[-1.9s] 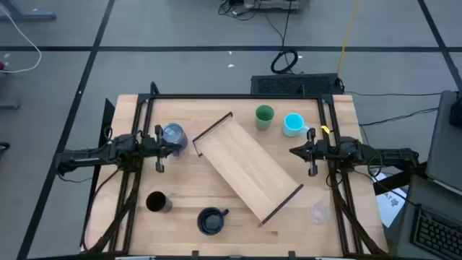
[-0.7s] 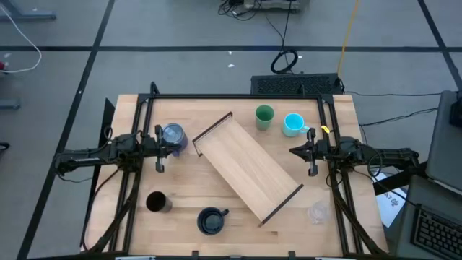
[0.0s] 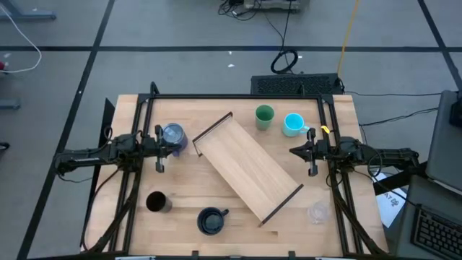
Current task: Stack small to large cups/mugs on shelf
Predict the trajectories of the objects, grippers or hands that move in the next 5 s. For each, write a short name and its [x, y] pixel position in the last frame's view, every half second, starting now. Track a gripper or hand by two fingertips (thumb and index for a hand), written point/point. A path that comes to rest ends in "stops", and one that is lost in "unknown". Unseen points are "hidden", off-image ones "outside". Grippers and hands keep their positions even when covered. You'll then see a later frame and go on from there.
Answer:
robot's left gripper: [182, 147]/[182, 147] [182, 147]/[182, 147] [182, 147]/[182, 147] [182, 147]/[182, 147] [182, 147]/[182, 147] [182, 147]/[182, 147] [179, 144]/[179, 145] [169, 135]/[169, 135] [169, 133]/[169, 134] [169, 135]/[169, 139] [167, 151]/[166, 155]
robot's right gripper: [288, 152]/[288, 152] [288, 152]/[288, 152] [288, 152]/[288, 152] [291, 149]/[291, 149] [294, 141]/[294, 141] [293, 131]/[293, 131] stops

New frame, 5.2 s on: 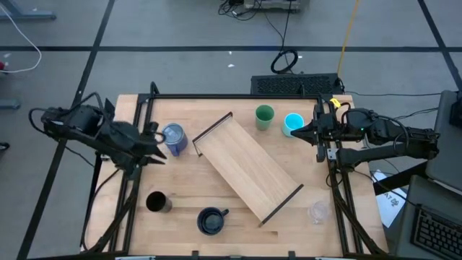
tall black cup: [159, 202] [159, 202] [159, 202] [159, 202] [159, 202] [159, 202] [165, 196] [176, 185] [187, 172] [197, 165] [204, 159]
passerby's hand: outside outside outside outside outside outside outside outside [122, 68]/[128, 74] [95, 96]/[105, 93] [39, 139]/[52, 134]
robot's left gripper: [167, 159]/[165, 164] [167, 179]/[165, 185] [164, 186]/[160, 197] [159, 199]/[155, 213] [156, 203]/[153, 217] [155, 204]/[153, 213] [156, 207]/[156, 207] [163, 193]/[163, 193] [174, 178]/[174, 178] [182, 170]/[182, 170] [190, 169]/[190, 169]
robot's right gripper: [290, 133]/[290, 133] [290, 133]/[290, 133] [285, 135]/[285, 135] [281, 134]/[281, 134] [281, 134]/[281, 134] [281, 134]/[281, 134] [281, 133]/[281, 133] [280, 133]/[280, 133] [275, 133]/[275, 133] [271, 135]/[271, 135] [269, 134]/[269, 134]

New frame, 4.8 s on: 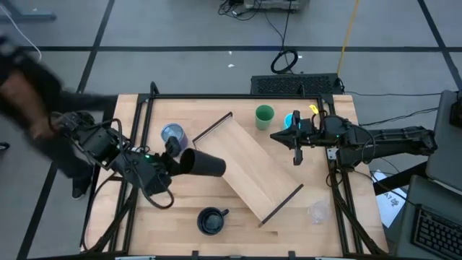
tall black cup: [203, 163] [206, 154] [210, 156] [213, 159] [214, 151] [209, 142] [206, 139] [201, 145] [200, 147] stops
robot's left gripper: [187, 171]/[187, 171] [195, 166]/[195, 166] [196, 163]/[196, 163] [196, 164]/[196, 164] [199, 162]/[199, 162] [194, 149]/[194, 149] [191, 147]/[191, 147] [186, 151]/[186, 151] stops
robot's right gripper: [270, 136]/[270, 136] [268, 129]/[268, 129] [267, 133]/[268, 128] [266, 145]/[267, 133] [258, 149]/[260, 136] [249, 154]/[250, 141] [235, 160]/[239, 141] [232, 162]/[234, 140] [232, 165]/[234, 143] [229, 163]/[231, 142] [222, 160]/[224, 140]

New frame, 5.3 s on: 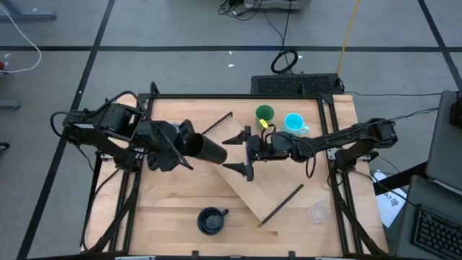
tall black cup: [206, 149] [204, 147] [205, 141] [208, 137] stops
robot's left gripper: [191, 153]/[191, 153] [189, 153]/[189, 153] [192, 146]/[192, 146] [197, 143]/[197, 143] [197, 143]/[196, 144] [198, 141]/[196, 144] [202, 140]/[200, 144] [203, 137]/[200, 141] [196, 137]/[195, 143] [194, 165]/[193, 171] [195, 188]/[195, 193]
robot's right gripper: [223, 164]/[222, 143] [223, 163]/[223, 142] [231, 159]/[233, 138] [232, 160]/[234, 139] [233, 161]/[235, 140] [233, 161]/[235, 140] [233, 161]/[235, 140] [236, 158]/[238, 138] [244, 156]/[248, 136] [245, 162]/[249, 142] [249, 175]/[253, 154]

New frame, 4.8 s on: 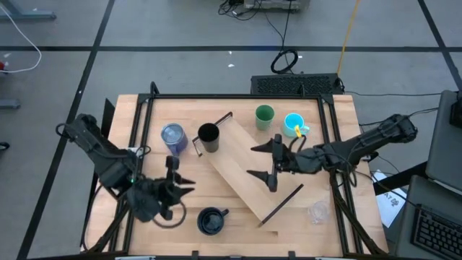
robot's left gripper: [196, 182]/[195, 188] [196, 193]/[195, 198] [196, 190]/[196, 195] [197, 188]/[197, 193] [203, 182]/[203, 187] stops
robot's right gripper: [247, 170]/[251, 150] [254, 180]/[258, 159] [259, 163]/[268, 145] [276, 142]/[286, 127] [297, 134]/[304, 125] [300, 133]/[308, 122] [301, 135]/[307, 124] [301, 131]/[307, 119] [302, 131]/[308, 119] stops

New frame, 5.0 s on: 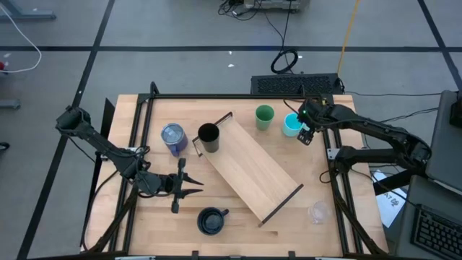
turquoise mug: [295, 125] [295, 125] [295, 125] [294, 125] [293, 126] [293, 126] [293, 125] [294, 123] [293, 122] [289, 122] [282, 122]
robot's right gripper: [303, 131]/[310, 121] [300, 131]/[306, 122] [301, 133]/[304, 127] [302, 132]/[303, 130] [302, 132]/[303, 130] [301, 133]/[302, 131] [300, 132]/[302, 131] [302, 131]/[303, 130] [301, 131]/[302, 130] [300, 131]/[301, 130] [290, 132]/[291, 130]

